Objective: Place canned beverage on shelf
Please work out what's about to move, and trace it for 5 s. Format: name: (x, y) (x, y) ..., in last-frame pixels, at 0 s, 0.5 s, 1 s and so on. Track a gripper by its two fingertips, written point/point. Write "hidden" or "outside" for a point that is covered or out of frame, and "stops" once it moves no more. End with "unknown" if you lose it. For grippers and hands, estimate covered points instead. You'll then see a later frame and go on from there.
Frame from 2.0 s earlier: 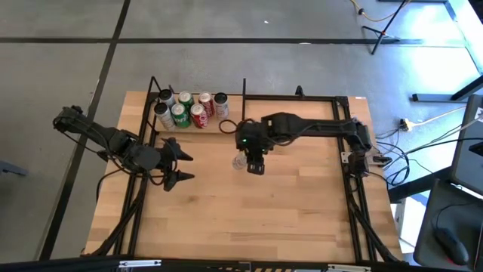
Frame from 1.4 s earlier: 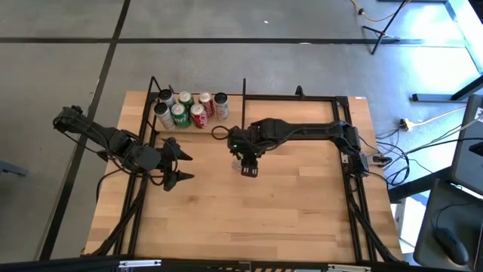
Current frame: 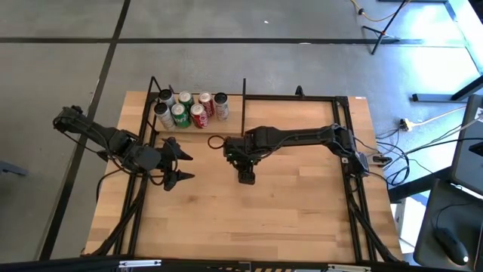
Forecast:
silver can with black lid: (241, 169) (241, 169) (241, 169) (241, 169) (241, 169) (241, 169) (241, 168) (235, 159) (229, 146) (225, 137) (223, 143)
robot's right gripper: (242, 176)/(245, 158) (249, 172)/(251, 155) (250, 166)/(251, 147) (244, 168)/(248, 152) (240, 171)/(244, 156) (236, 175)/(241, 159) (237, 170)/(239, 161) (230, 168)/(232, 158) (227, 150)/(228, 139) (220, 132)/(221, 122) (220, 144)/(219, 134)

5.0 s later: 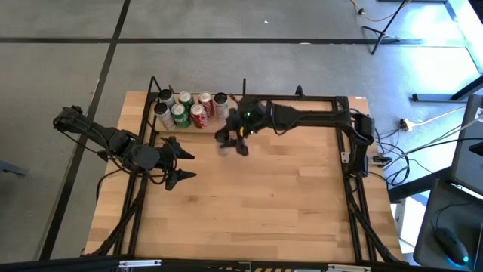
silver can with black lid: (223, 143) (222, 169) (222, 169) (223, 168) (223, 168) (222, 163) (218, 139) (221, 118) stops
robot's right gripper: (220, 144)/(219, 134) (218, 172)/(216, 162) (218, 173)/(216, 163) (221, 170)/(218, 153) (220, 173)/(222, 156) (221, 170)/(221, 160) (213, 145)/(214, 134) (217, 119)/(220, 110) (218, 118)/(221, 110) (216, 120)/(221, 104) (223, 124)/(227, 108)

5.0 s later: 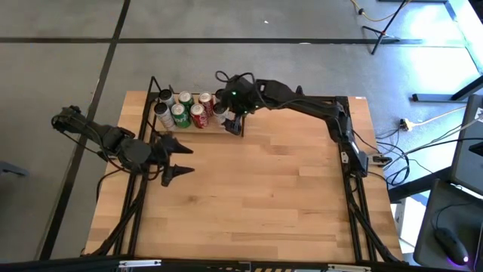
robot's left gripper: (193, 153)/(194, 169) (203, 148)/(203, 161) (201, 138)/(201, 143) (201, 137)/(201, 140) (201, 137)/(201, 140) (200, 135)/(201, 138) (197, 139)/(197, 142) (191, 143)/(191, 146) stops
robot's right gripper: (223, 124)/(227, 108) (238, 135)/(242, 119) (272, 135)/(278, 120) (287, 141)/(291, 129) (299, 137)/(300, 136) (303, 145)/(304, 143) (299, 148)/(299, 146) (297, 149)/(297, 147) (298, 150)/(298, 148) (303, 151)/(303, 149) (303, 151)/(303, 149)

